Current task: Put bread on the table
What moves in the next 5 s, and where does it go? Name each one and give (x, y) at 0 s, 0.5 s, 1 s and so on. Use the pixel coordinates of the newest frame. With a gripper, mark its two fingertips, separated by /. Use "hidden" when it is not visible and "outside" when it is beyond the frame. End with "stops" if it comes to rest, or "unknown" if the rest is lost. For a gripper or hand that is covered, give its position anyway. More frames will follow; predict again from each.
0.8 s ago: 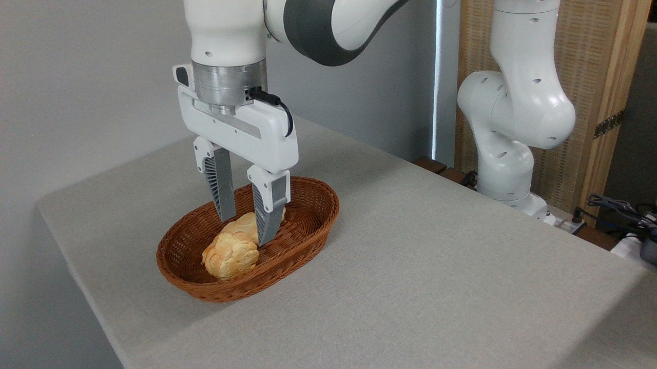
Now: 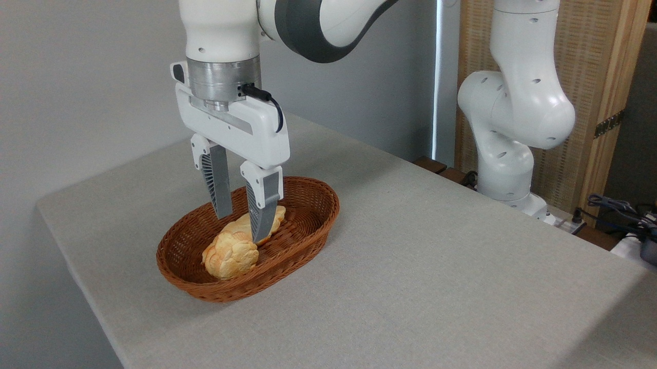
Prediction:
round bread roll: (230, 255) (230, 255) (230, 255) (230, 255) (230, 255) (229, 255) (228, 254) (220, 245) (237, 244) (290, 271) (301, 285)
robot gripper: (223, 217)/(258, 242) (220, 219)/(252, 244) (217, 221)/(246, 246) (215, 223)/(240, 248) (223, 235)/(247, 259) (219, 238)/(239, 258) (217, 240)/(232, 257) (209, 230)/(224, 248) (226, 229)/(242, 247) (274, 249)/(296, 270) (282, 254)/(312, 281)

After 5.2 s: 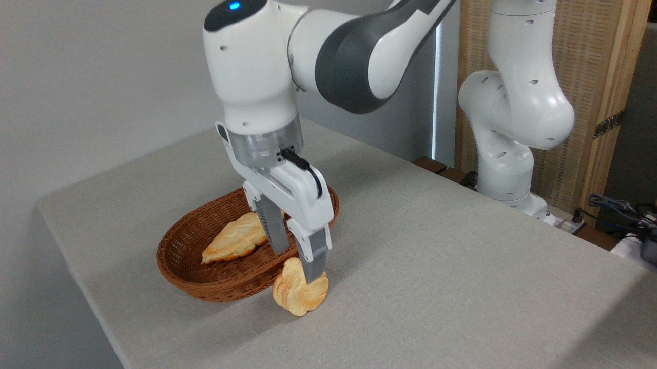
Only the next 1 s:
robot gripper: (280, 252)/(313, 282) (235, 212)/(262, 245) (225, 214)/(254, 242)

